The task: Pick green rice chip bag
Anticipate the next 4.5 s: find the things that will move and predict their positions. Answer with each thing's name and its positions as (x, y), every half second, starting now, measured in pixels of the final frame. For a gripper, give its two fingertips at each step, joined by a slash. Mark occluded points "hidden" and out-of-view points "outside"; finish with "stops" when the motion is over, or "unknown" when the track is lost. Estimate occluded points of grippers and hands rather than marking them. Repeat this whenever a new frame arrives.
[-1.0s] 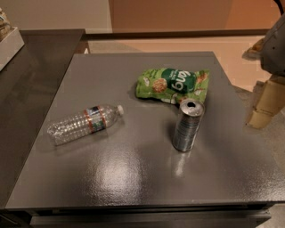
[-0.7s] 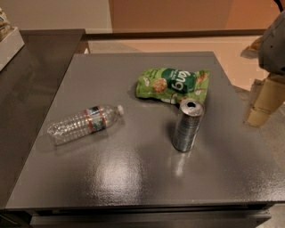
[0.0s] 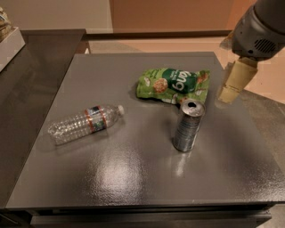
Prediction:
green rice chip bag: (173, 85) (173, 85) (173, 85) (173, 85) (173, 85) (173, 85) (173, 83) (174, 80) (176, 77) (177, 68)
robot gripper: (220, 105)/(221, 45) (203, 88)/(207, 35) (185, 81)/(189, 34) (174, 90)/(180, 47) (168, 101)/(175, 60) (167, 102)/(174, 66) (169, 96)/(174, 73) (170, 89)/(174, 77) (173, 83)/(175, 75) (174, 74)/(177, 66)

